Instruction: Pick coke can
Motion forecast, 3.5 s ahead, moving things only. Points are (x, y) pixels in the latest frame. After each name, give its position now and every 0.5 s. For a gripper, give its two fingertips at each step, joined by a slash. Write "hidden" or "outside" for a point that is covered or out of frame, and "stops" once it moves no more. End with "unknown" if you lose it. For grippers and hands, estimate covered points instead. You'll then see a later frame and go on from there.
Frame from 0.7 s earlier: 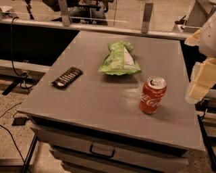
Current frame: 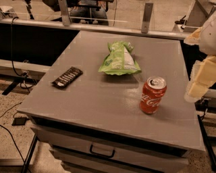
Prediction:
red coke can: (153, 95) (153, 95) (153, 95) (153, 95) (153, 98) (153, 97) (151, 86) (149, 76)
robot gripper: (190, 99)/(185, 42) (180, 100)/(173, 45) (169, 107)/(161, 54) (161, 114)/(153, 62) (156, 107)/(150, 72) (150, 96)/(147, 77) (148, 85)/(145, 66) (146, 73)/(142, 55)

